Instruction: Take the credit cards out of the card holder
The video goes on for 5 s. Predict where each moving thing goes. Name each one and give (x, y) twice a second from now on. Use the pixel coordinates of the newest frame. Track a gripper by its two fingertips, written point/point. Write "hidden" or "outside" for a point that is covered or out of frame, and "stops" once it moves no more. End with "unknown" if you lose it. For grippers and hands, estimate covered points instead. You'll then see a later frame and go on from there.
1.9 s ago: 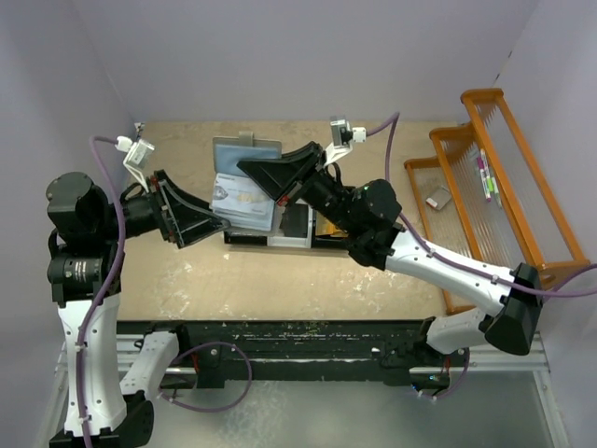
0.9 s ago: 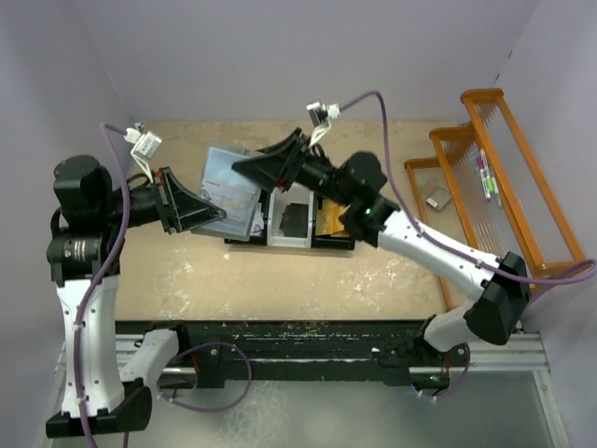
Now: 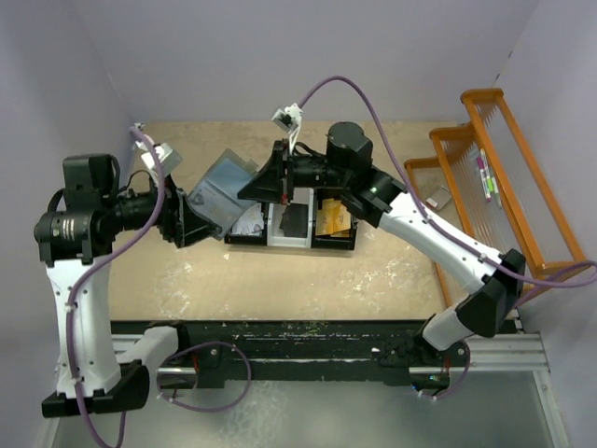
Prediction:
grey card holder with blue sleeves: (222, 194) (242, 169) (239, 173) (242, 178) (236, 178) (228, 191) (236, 203) (242, 207) (242, 210) stops
silver VIP card: (211, 204) (228, 180) (226, 182) (230, 186) (224, 182) (215, 192) (223, 204) (230, 209) (230, 211) (231, 214) (233, 215)
robot's left gripper: (208, 210)/(222, 227) (219, 203)/(228, 221) (221, 195)/(226, 209) (225, 191)/(225, 192) (220, 186)/(221, 187) (204, 202)/(206, 203) (218, 213)/(219, 213) (223, 216)/(224, 217) (223, 217)/(223, 218) (225, 219)/(226, 222) (225, 221)/(226, 223)
robot's right gripper: (239, 192)/(239, 192) (264, 172)/(265, 172) (259, 177)/(260, 177) (262, 181)/(263, 181) (266, 176)/(275, 173) (249, 187)/(260, 178) (238, 211)/(244, 206) (243, 212)/(245, 208) (243, 209)/(243, 209) (244, 214)/(244, 214) (247, 219)/(247, 219)

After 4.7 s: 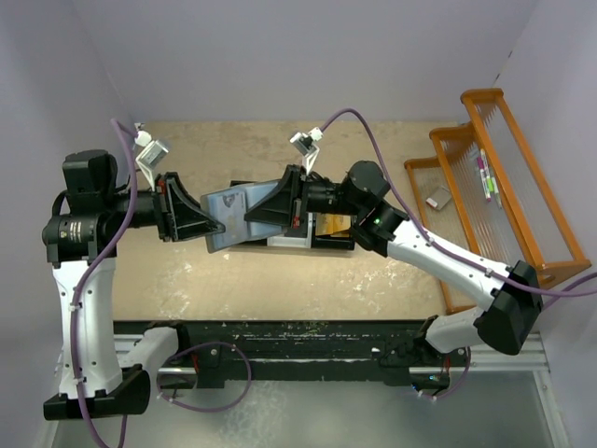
grey card holder with blue sleeves: (243, 215) (243, 213) (242, 212) (241, 211) (242, 213) (236, 213) (221, 208) (208, 204) (226, 209) (232, 216) (235, 219)
silver VIP card: (231, 216) (234, 215) (237, 214) (236, 213) (239, 213) (249, 211) (257, 203) (265, 196) hidden hidden hidden
robot's left gripper: (226, 220)/(226, 224) (225, 220)/(225, 223) (225, 219)/(225, 221) (224, 218)/(225, 221) (224, 221)/(225, 224) (224, 221)/(224, 223) (193, 205)/(196, 207) (190, 209)/(193, 211) (205, 213)/(207, 216) (210, 221)/(212, 224) (210, 222)/(212, 225)
robot's right gripper: (244, 216)/(244, 216) (249, 219)/(249, 218) (250, 221)/(248, 216) (245, 215)/(243, 212) (245, 211)/(245, 211) (262, 207)/(262, 207) (287, 197)/(287, 197) (268, 197)/(268, 197) (254, 209)/(254, 209) (248, 210)/(250, 210) (244, 192)/(261, 194)

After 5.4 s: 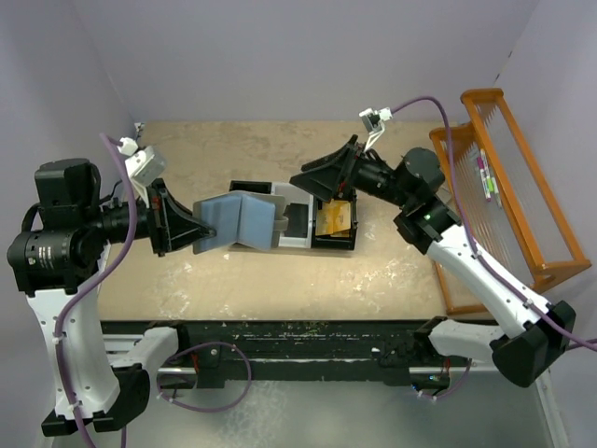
robot's left gripper: (215, 224)/(216, 227) (215, 221)/(217, 224) (215, 221)/(217, 224) (217, 222)/(221, 233) (220, 228)/(222, 239) (214, 219)/(219, 228) (217, 221)/(222, 230) (218, 220)/(224, 231) (218, 220)/(219, 221) (217, 215)/(217, 216) (218, 223)/(219, 224)
robot's right gripper: (290, 179)/(300, 168) (261, 214)/(265, 192) (241, 219)/(243, 215) (247, 229)/(247, 228) (247, 232)/(248, 231) (248, 233)/(248, 232) (247, 232)/(247, 231) (248, 233)/(248, 232) (249, 230)/(250, 229) (281, 223)/(283, 212) (273, 193)/(275, 162)

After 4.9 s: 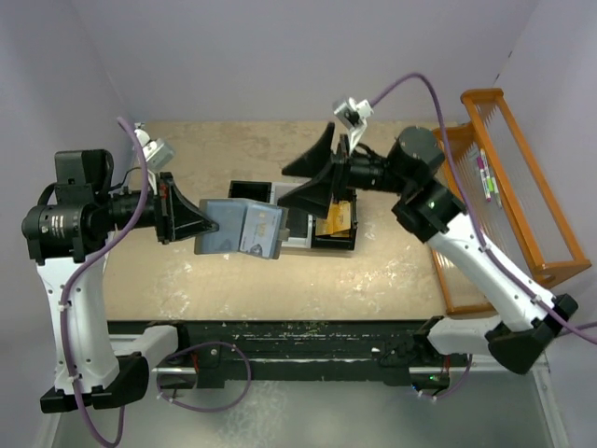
grey card holder with blue sleeves: (241, 229) (241, 236) (248, 223) (259, 199) (250, 189) (247, 190) (244, 192) (239, 192) (235, 200) (236, 191) (239, 180)
silver VIP card: (260, 231) (259, 242) (264, 237) (265, 216) (247, 203) (243, 203) (240, 204) (235, 202) (230, 210) (229, 202) (229, 186)
robot's left gripper: (218, 222)/(219, 223) (220, 226)/(221, 227) (215, 211)/(224, 234) (212, 205)/(230, 227) (226, 199)/(232, 212) (229, 205)/(231, 211) (231, 210)/(231, 210) (224, 202)/(224, 203) (219, 216)/(220, 217) (216, 207)/(225, 220) (226, 198)/(232, 211)
robot's right gripper: (278, 199)/(282, 172) (218, 235)/(215, 207) (223, 228)/(223, 227) (257, 172)/(257, 171) (242, 161)/(242, 160) (238, 165)/(239, 164) (238, 170)/(239, 169) (249, 166)/(253, 156) (247, 195)/(249, 178) (251, 184)/(252, 184) (262, 175)/(263, 175)

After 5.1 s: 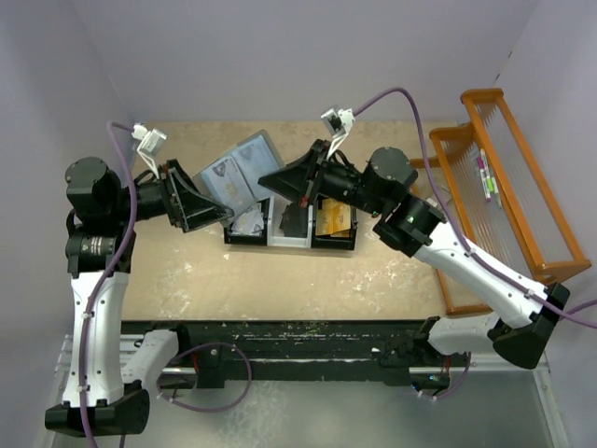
grey card holder with blue sleeves: (240, 178) (236, 187) (241, 199) (245, 197) (246, 199) (245, 198) (242, 201) (240, 207) (241, 209) stops
silver VIP card: (229, 184) (225, 192) (230, 203) (234, 201) (235, 201) (236, 198) (235, 199) (235, 206) (236, 209) (236, 213) (247, 210)
robot's left gripper: (227, 197)/(233, 208) (229, 198)/(231, 205) (230, 203)/(230, 204) (230, 209)/(230, 211) (230, 210)/(230, 212) (231, 203)/(231, 204) (231, 208)/(231, 209) (230, 214)/(230, 215) (230, 217)/(229, 218) stops
robot's right gripper: (261, 177)/(261, 177) (262, 186)/(263, 186) (262, 199)/(262, 198) (266, 197)/(267, 196) (279, 184)/(284, 182) (305, 147)/(317, 143) (254, 194)/(258, 187) (251, 198)/(250, 194) (244, 204)/(243, 202) (248, 210)/(248, 210) (258, 204)/(258, 204)

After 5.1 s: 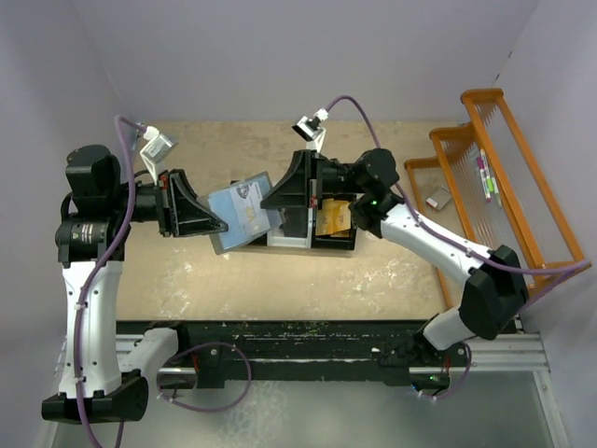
grey card holder with blue sleeves: (241, 212) (234, 202) (238, 207) (243, 216) (242, 219) (242, 221) (242, 217) (242, 206) (243, 200) (244, 200) (248, 199)
silver VIP card: (249, 209) (285, 187) (295, 179) (275, 184) (255, 191) hidden hidden hidden hidden hidden hidden
robot's left gripper: (229, 221)/(228, 222) (225, 214)/(226, 217) (223, 224)/(224, 228) (220, 239)/(220, 244) (222, 232)/(222, 236) (222, 235)/(221, 239) (221, 228)/(220, 231) (223, 215)/(222, 217) (225, 209)/(224, 210) stops
robot's right gripper: (261, 203)/(261, 203) (296, 184)/(296, 184) (305, 177)/(305, 177) (266, 191)/(266, 191) (255, 192)/(255, 192) (247, 208)/(248, 208) (243, 203)/(254, 205) (280, 178)/(292, 176) (292, 206)/(287, 194) (280, 206)/(276, 198) (276, 195)/(276, 195)

